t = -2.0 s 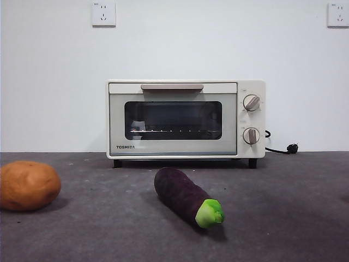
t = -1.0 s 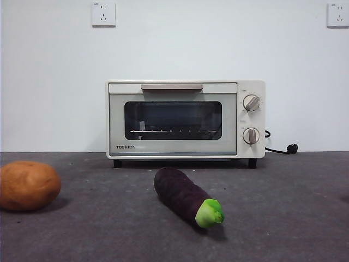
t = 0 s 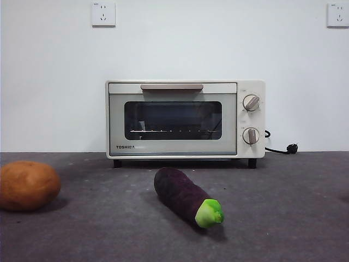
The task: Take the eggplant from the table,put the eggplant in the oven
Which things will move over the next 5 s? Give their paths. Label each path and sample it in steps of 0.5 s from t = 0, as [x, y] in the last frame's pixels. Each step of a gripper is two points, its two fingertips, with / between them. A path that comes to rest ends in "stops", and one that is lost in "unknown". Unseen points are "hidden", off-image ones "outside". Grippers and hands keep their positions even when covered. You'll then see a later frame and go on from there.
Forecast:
left gripper: outside outside outside outside outside [151, 54]/[149, 54] [163, 74]/[161, 73] [162, 80]/[161, 79] [162, 80]/[161, 80] [164, 83]/[163, 83] [176, 87]/[174, 86]

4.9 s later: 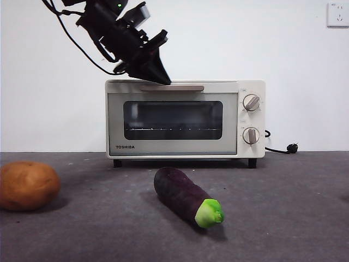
oven door with glass window: [173, 120] [172, 122] [172, 128] [172, 147] [172, 160] stops
left gripper: [170, 84]/[168, 83] [197, 97]/[194, 97] [207, 111]/[204, 110] [211, 105]/[208, 104] [197, 15]/[195, 14] outside outside outside outside outside outside
right gripper: outside outside outside outside outside outside outside outside [201, 29]/[258, 60] [164, 115]/[232, 135] [153, 191]/[229, 193]

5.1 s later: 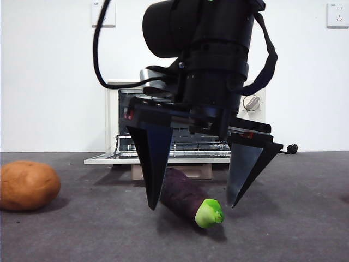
purple eggplant: [188, 198] [188, 198] [189, 196] [170, 154] [164, 96] [181, 99] [177, 105] [179, 109] [187, 112] [182, 122] [183, 126]
right gripper: [153, 210]/[231, 207] [177, 211]/[215, 207] [195, 228]/[221, 221] [170, 180]/[199, 177] [162, 114]/[182, 122] [176, 109]/[190, 119] [167, 112]/[179, 123] [165, 116]/[176, 126] [174, 117]/[187, 127] [174, 114]/[192, 128] [172, 113]/[193, 129]

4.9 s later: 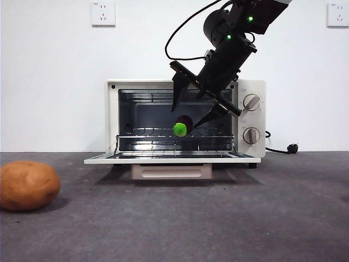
left gripper: outside outside outside outside outside outside outside outside [39, 35]/[38, 34] [55, 93]/[53, 92] [75, 154]/[73, 153]
right gripper: [172, 112]/[193, 128] [172, 114]/[193, 131] [181, 103]/[204, 118] [195, 46]/[220, 62] outside outside outside outside outside outside outside

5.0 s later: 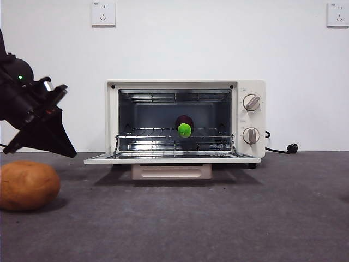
purple eggplant: [185, 126] [185, 126] [185, 124] [185, 117] [184, 118] [184, 121] stops
oven door with glass window: [172, 160] [172, 160] [173, 153] [173, 128] [173, 119] stops
left gripper: [76, 156]/[74, 155] [91, 174]/[90, 174] [99, 162]/[97, 161] [112, 128]/[110, 127] [118, 105]/[116, 104] [123, 96]/[121, 95] [126, 77]/[124, 76] outside outside outside outside

